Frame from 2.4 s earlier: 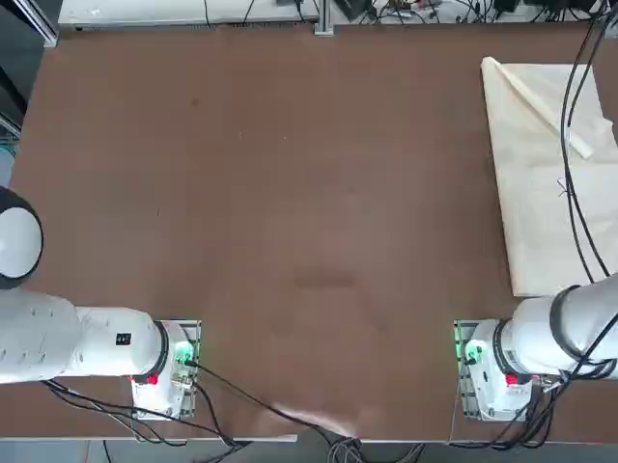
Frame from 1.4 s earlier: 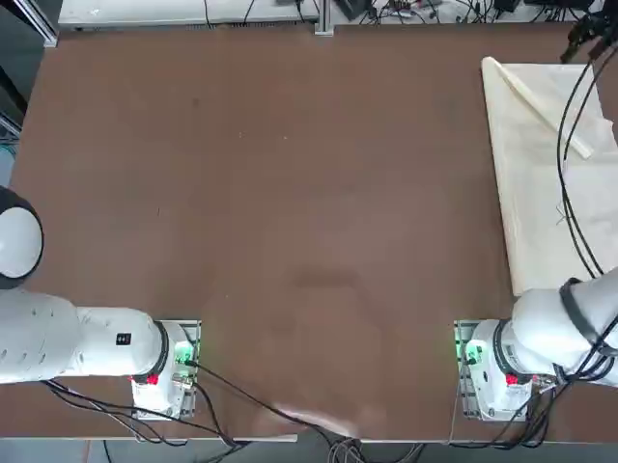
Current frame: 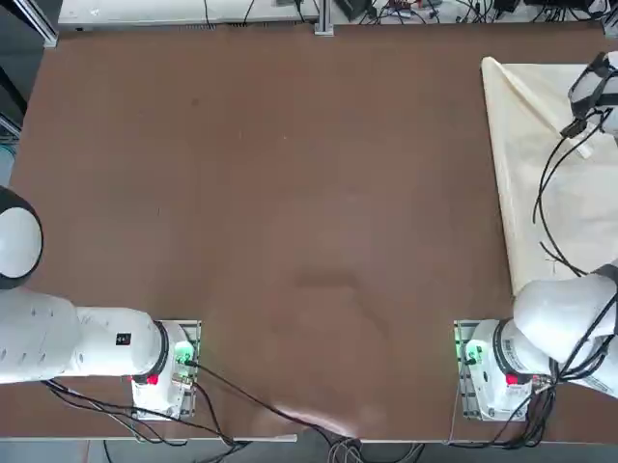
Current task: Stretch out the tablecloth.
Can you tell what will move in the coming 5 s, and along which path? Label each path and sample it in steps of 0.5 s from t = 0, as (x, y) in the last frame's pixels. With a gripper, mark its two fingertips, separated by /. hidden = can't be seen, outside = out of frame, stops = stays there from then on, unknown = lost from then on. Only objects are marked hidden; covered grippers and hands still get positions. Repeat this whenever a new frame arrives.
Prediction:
cream tablecloth: (556, 180) (556, 180) (556, 180) (556, 180) (556, 180) (555, 180) (554, 179) (553, 178) (550, 177) (545, 176) (538, 174)
right gripper: (576, 138)/(599, 126) (577, 150)/(599, 136) (578, 157)/(591, 147) (578, 150)/(587, 143) (577, 143)/(582, 139) (554, 132)/(558, 130) (530, 122)/(534, 122) (507, 111)/(510, 113) (477, 101)/(480, 103) (456, 92)/(459, 95) (443, 85)/(445, 88)

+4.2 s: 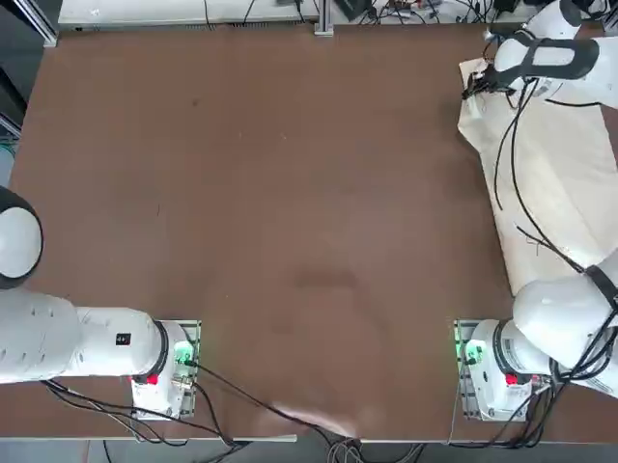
cream tablecloth: (548, 176) (541, 175) (534, 174) (528, 173) (520, 173) (515, 173) (512, 173) (509, 173) (505, 173) (501, 173) (496, 174)
right gripper: (463, 95)/(465, 98) (450, 89)/(452, 92) (437, 82)/(439, 85) (425, 76)/(427, 79) (416, 68)/(418, 71) (411, 63)/(413, 66) (405, 61)/(407, 64) (399, 58)/(401, 62) (394, 56)/(395, 59) stops

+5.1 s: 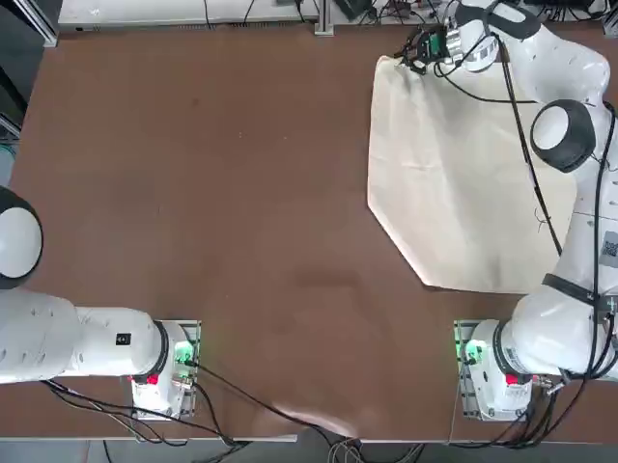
right gripper: (394, 54)/(396, 58) (395, 53)/(397, 61) (394, 47)/(398, 70) (393, 47)/(401, 75) (397, 60)/(413, 79) (404, 88)/(425, 95) (399, 130)/(420, 126) (391, 159)/(411, 148) (386, 180)/(404, 165) (378, 205)/(393, 189) (379, 230)/(393, 212)

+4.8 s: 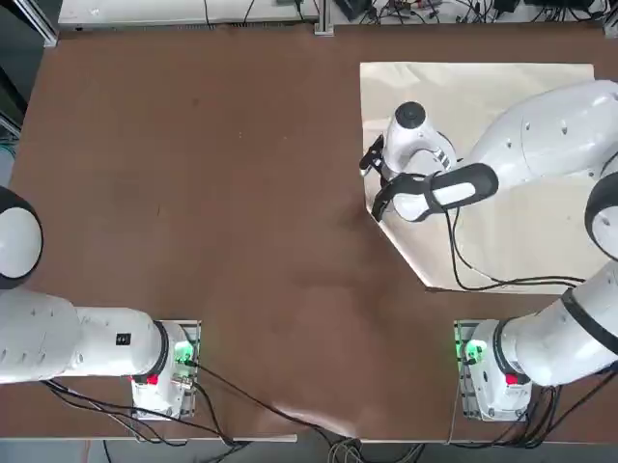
right gripper: (378, 221)/(392, 204) (380, 239)/(394, 221) (383, 239)/(397, 221) (386, 236)/(397, 222) (388, 232)/(395, 225) (388, 228)/(392, 224) (396, 214)/(400, 211) (402, 202)/(406, 199) (406, 195)/(410, 192) (407, 191)/(413, 187) (408, 186)/(421, 176)

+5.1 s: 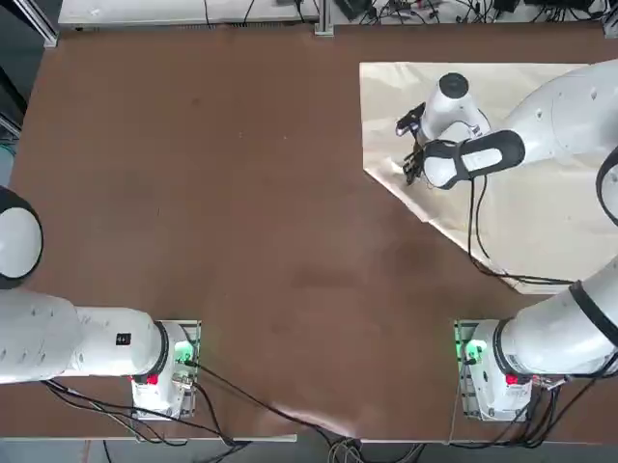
right gripper: (408, 184)/(423, 173) (411, 175)/(428, 160) (413, 175)/(430, 161) (408, 183)/(427, 172) (398, 197)/(418, 191) (391, 209)/(414, 208) (397, 218)/(419, 218) (401, 220)/(423, 222) (404, 212)/(427, 212) (408, 200)/(431, 198) (408, 189)/(431, 187)

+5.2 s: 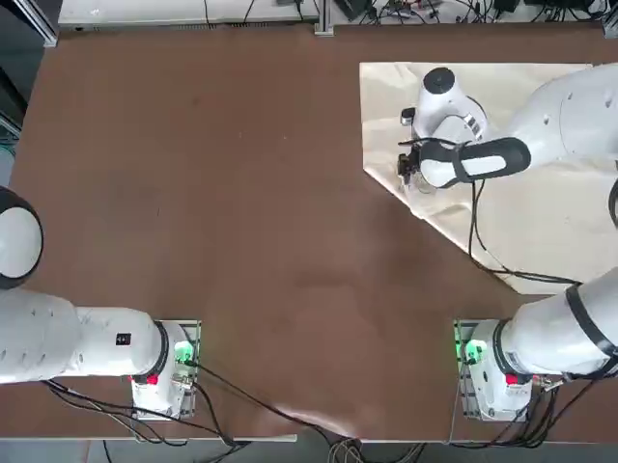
right gripper: (407, 184)/(430, 182) (397, 173)/(421, 172) (396, 174)/(419, 174) (397, 176)/(418, 178) (400, 177)/(415, 178) (402, 175)/(410, 176) (401, 174)/(406, 175) (397, 178)/(402, 179) (391, 184)/(396, 185) (387, 197)/(392, 198) (386, 209)/(391, 210)

